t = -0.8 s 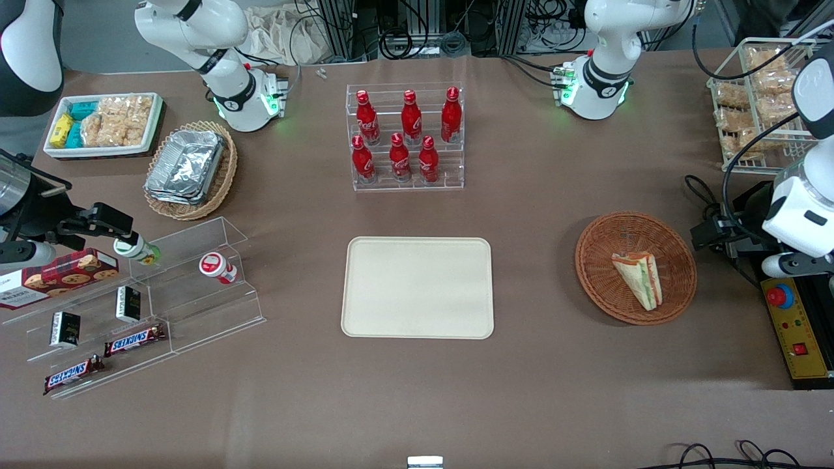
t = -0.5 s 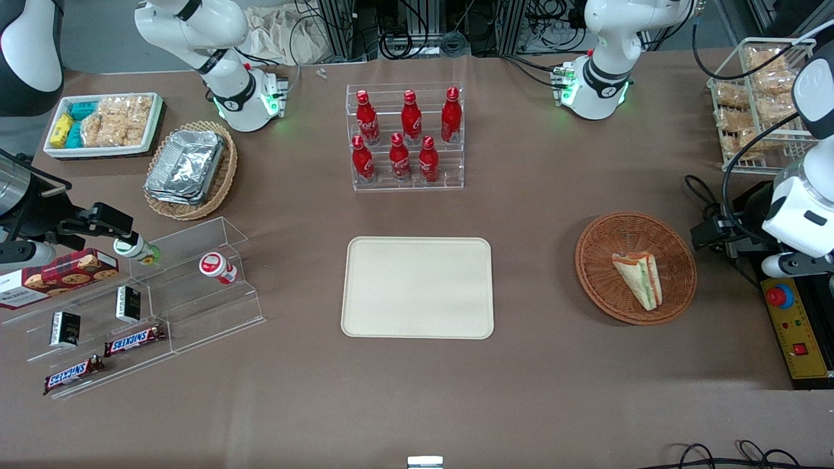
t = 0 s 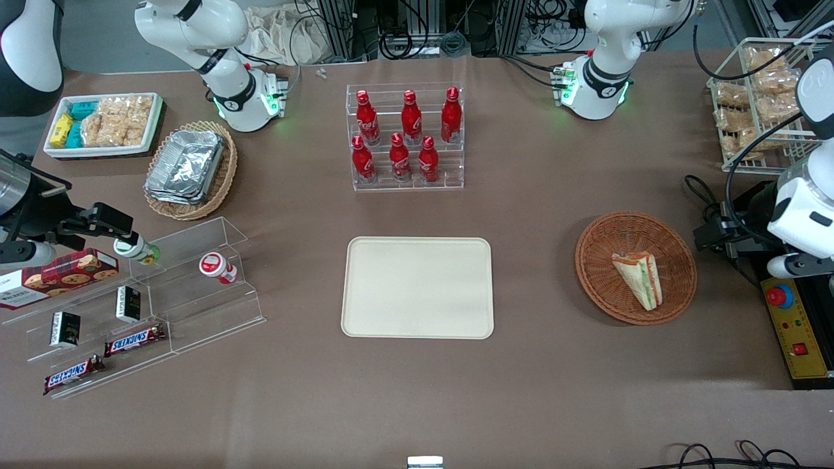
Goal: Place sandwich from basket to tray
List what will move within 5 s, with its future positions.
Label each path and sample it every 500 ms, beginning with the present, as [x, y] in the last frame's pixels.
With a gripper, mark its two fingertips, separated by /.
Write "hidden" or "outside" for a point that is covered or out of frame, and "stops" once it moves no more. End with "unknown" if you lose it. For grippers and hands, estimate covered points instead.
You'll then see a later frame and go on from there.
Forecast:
wrapped triangular sandwich: [639, 279] [639, 279] [639, 279] [639, 279] [639, 279] [639, 279] [639, 279] [640, 280] [666, 289] [603, 297] [541, 305]
gripper: [699, 249]/[749, 241] [694, 257]/[727, 227] [653, 275]/[680, 248] [634, 282]/[658, 258] [626, 278]/[651, 255] [624, 279]/[648, 256] [624, 282]/[646, 262] [632, 276]/[639, 270] [660, 284]/[667, 279] [610, 288]/[620, 284] [496, 290]/[503, 289]

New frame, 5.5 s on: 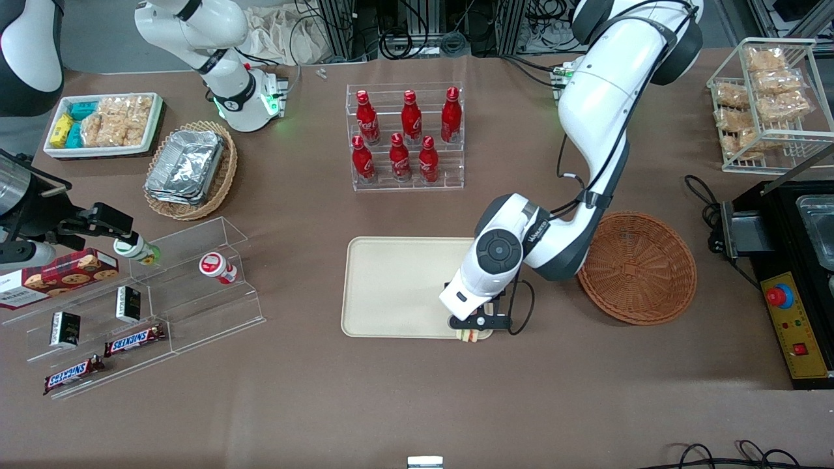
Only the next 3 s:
wrapped triangular sandwich: [473, 314] [470, 309] [468, 304] stops
gripper: [466, 299]/[472, 299] [461, 291]/[467, 291] [458, 289]/[475, 286] [458, 286]/[495, 280] [541, 286]/[584, 270] [632, 267]/[676, 250] [669, 234]/[711, 219]

